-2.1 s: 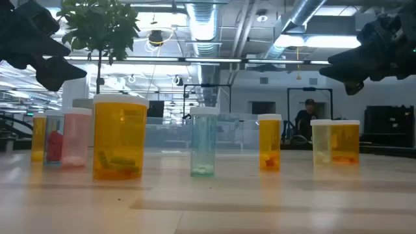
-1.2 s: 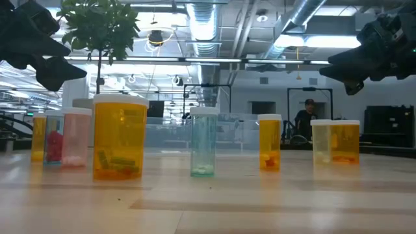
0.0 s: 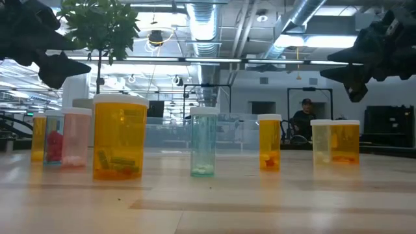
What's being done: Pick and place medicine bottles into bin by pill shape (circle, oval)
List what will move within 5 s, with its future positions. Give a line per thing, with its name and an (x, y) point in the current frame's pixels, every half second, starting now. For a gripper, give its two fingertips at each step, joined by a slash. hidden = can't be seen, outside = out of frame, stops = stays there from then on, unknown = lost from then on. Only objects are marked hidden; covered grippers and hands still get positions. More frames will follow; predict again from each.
robot's left gripper: (89, 70)/(77, 49) (91, 69)/(86, 43) (92, 75)/(92, 52) (96, 68)/(96, 47) (98, 33)/(90, 5) (96, 10)/outside (106, 20)/outside (106, 18)/outside (106, 18)/outside (105, 20)/outside (105, 20)/outside
robot's right gripper: (325, 62)/(320, 76) (325, 62)/(320, 77) (323, 63)/(319, 77) (324, 42)/(318, 56) (315, 16)/(311, 29) (314, 35)/(311, 47) (343, 72)/(339, 80) (345, 92)/(335, 102) (343, 112)/(330, 116) (349, 128)/(335, 128) (347, 128)/(336, 128)

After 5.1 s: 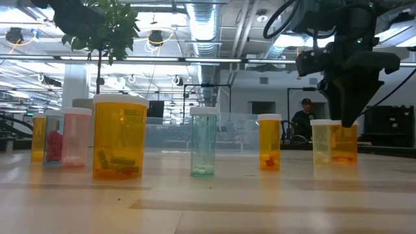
wide amber pill bottle: (344, 142) (343, 142) (322, 104) (289, 68) (256, 67) (238, 95) (232, 113) (234, 122) (235, 129) (234, 135) (234, 138)
robot's left gripper: (105, 20)/outside (105, 21)/outside (104, 23)/(93, 2) (104, 24)/(93, 2) (104, 24)/(93, 2) (103, 25)/(92, 5) stops
robot's right gripper: (347, 128)/(337, 128) (345, 128)/(337, 128) (336, 99)/(329, 103) (286, 46)/(283, 52) (256, 54)/(256, 57) (238, 91)/(237, 91) (233, 114)/(232, 113) (236, 120)/(236, 119) (232, 119)/(232, 118) (234, 128)/(233, 127) (233, 127)/(234, 126)

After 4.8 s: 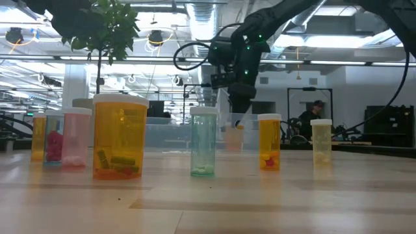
pale yellow pill bottle: (322, 142) (322, 142) (322, 142) (322, 142) (322, 142) (322, 142) (322, 142) (321, 141) (321, 140) (279, 119) (228, 93)
robot's right gripper: (233, 127)/(233, 126) (233, 123)/(234, 123) (263, 57)/(261, 67) (330, 27)/(320, 42) (329, 89)/(316, 97) (328, 115)/(313, 118) (328, 128)/(313, 128) (322, 128)/(314, 128) (321, 127)/(315, 128) (280, 71)/(276, 74) (216, 43)/(216, 45)

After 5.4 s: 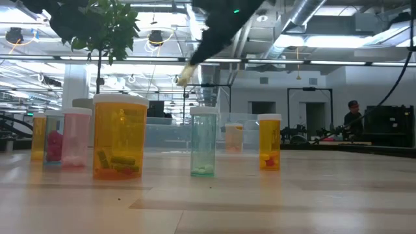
pale yellow pill bottle: (187, 73) (185, 114) (184, 132) (180, 136) (168, 142) (164, 145) (164, 145) (164, 145) (165, 144) (160, 136) (149, 108)
robot's left gripper: (100, 28)/(88, 6) (100, 28)/(88, 6) (100, 29)/(87, 8) (99, 30)/(87, 8) (99, 30)/(87, 8) (99, 31)/(87, 9) (98, 32)/(86, 10) (98, 33)/(86, 12) (98, 33)/(86, 12) (98, 33)/(85, 12) (98, 35)/(86, 16)
robot's right gripper: (190, 67)/(190, 67) (180, 106)/(181, 105) (184, 123)/(185, 121) (180, 123)/(183, 121) (180, 119)/(182, 118) (156, 113)/(159, 111) (160, 138)/(164, 136) (161, 146)/(165, 144) (165, 146)/(167, 144) (158, 135)/(160, 135) (146, 103)/(148, 104)

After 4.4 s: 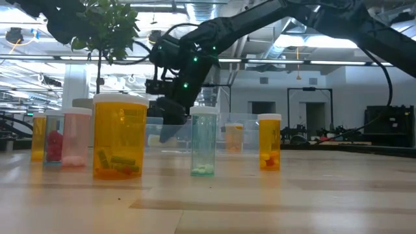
pale yellow pill bottle: (162, 141) (151, 113) (137, 57) (118, 11) hidden hidden hidden hidden hidden hidden hidden
robot's left gripper: (98, 33)/(86, 12) (98, 34)/(86, 13) (100, 41)/(91, 28) (103, 37)/(96, 25) outside outside outside outside outside outside outside
robot's right gripper: (160, 140)/(162, 139) (150, 111)/(152, 111) (136, 49)/(138, 52) (112, 8)/(114, 12) outside outside outside outside outside outside outside

